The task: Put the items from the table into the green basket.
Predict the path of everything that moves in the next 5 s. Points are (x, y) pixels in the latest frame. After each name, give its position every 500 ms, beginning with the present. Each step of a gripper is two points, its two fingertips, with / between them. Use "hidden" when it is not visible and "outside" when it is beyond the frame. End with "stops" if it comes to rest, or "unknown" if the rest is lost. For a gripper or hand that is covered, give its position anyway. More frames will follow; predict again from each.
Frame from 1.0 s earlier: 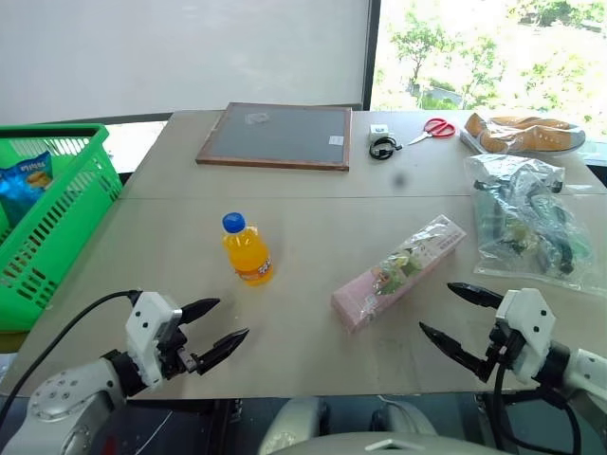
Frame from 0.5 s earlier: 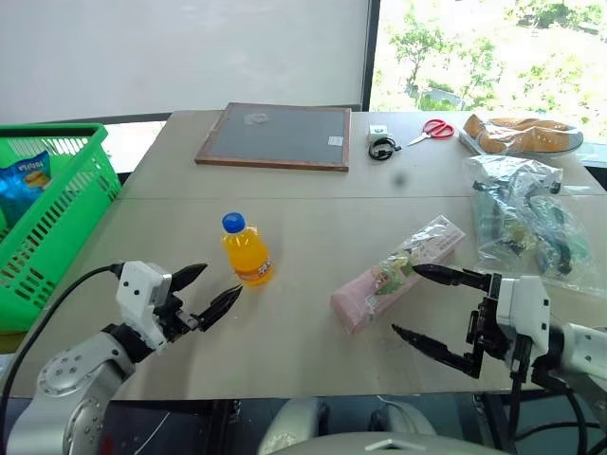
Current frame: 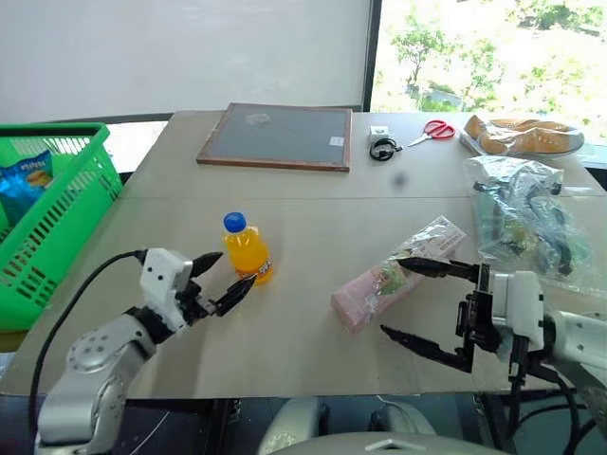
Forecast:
orange drink bottle with blue cap: (248, 251) (245, 252) (249, 252) hidden hidden hidden (18, 191) hidden hidden hidden hidden
long pink plastic-wrapped box: (396, 275) (393, 275) (393, 275) (407, 280) (420, 285) (422, 289) (410, 287) (397, 283) (377, 274) (354, 258) (297, 209)
left gripper: (224, 252)/(258, 274) (234, 243)/(272, 261) (237, 243)/(273, 257) outside outside outside outside (237, 179)/(267, 199) (312, 231)/(333, 252) (336, 245)/(347, 260) (226, 156)/(235, 160)
right gripper: (396, 261)/(379, 325) (388, 251)/(369, 315) (373, 237)/(352, 295) (315, 204)/(292, 256) (257, 171)/(231, 218) (242, 136)/(205, 178) (291, 150)/(258, 191) (377, 205)/(351, 246) (431, 248)/(402, 291) (443, 260)/(414, 306) (356, 184)/(332, 236)

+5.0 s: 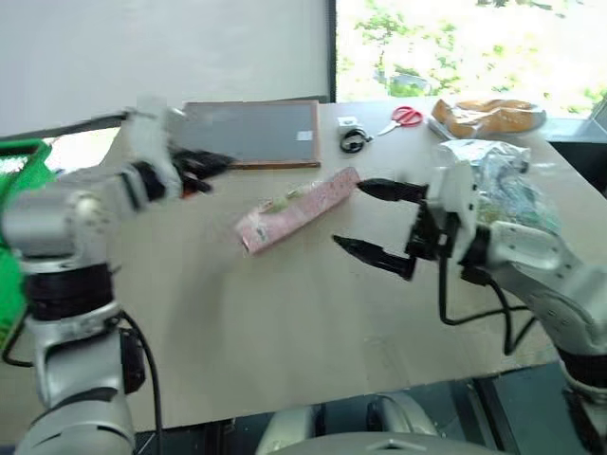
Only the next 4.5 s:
long pink plastic-wrapped box: (297, 209) (342, 203) (289, 205) (271, 206) (264, 206) (223, 186) (158, 152) (4, 169) hidden hidden
left gripper: (226, 156)/(235, 160) (212, 170)/(247, 179) (277, 185)/(303, 204) (277, 188)/(296, 208) (265, 191)/(283, 211) (225, 175)/(243, 191) (163, 147)/(181, 155) outside outside outside
right gripper: (356, 184)/(332, 236) (316, 182)/(300, 238) (343, 189)/(319, 240) (354, 194)/(326, 241) (372, 206)/(347, 252) (357, 196)/(333, 243) (328, 173)/(304, 224) (257, 147)/(236, 209) (218, 152)/(208, 228) (223, 159)/(213, 233)

